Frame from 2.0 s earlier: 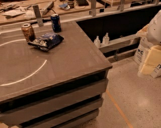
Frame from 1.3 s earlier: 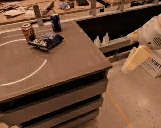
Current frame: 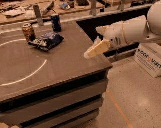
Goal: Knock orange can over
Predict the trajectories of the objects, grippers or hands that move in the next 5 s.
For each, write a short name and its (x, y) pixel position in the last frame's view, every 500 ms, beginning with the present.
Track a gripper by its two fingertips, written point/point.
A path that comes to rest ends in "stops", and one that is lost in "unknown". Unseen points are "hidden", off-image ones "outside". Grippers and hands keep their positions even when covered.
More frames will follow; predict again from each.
robot gripper: (85, 56)/(96, 29) (70, 54)/(83, 29) (59, 53)/(72, 30) (49, 48)/(64, 27) (41, 43)/(58, 24) (35, 43)/(52, 23) (30, 42)/(46, 24) (25, 42)/(41, 24) (20, 42)/(35, 25) (22, 40)/(32, 27) (24, 37)/(30, 29)

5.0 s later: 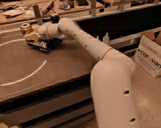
orange can: (28, 33) (37, 28) (46, 22) (59, 34) (66, 45) (65, 46) (63, 49) (61, 54) (61, 56) (63, 57) (64, 58)
robot gripper: (24, 37)/(30, 29) (34, 33)/(38, 23) (44, 30)/(47, 17) (60, 43)/(58, 29) (69, 53)/(62, 39) (69, 54)/(60, 42) (67, 57)/(58, 45) (66, 61)/(55, 50) (66, 62)/(54, 51) (74, 65)/(50, 42) (76, 65)/(50, 37)

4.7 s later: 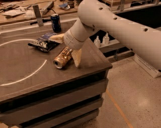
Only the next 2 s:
orange can: (63, 57) (64, 58) (66, 59) stops
robot gripper: (77, 66)/(49, 39) (76, 65)/(50, 36) (76, 64)/(53, 33) (76, 64)/(55, 32) (76, 64)/(58, 31)

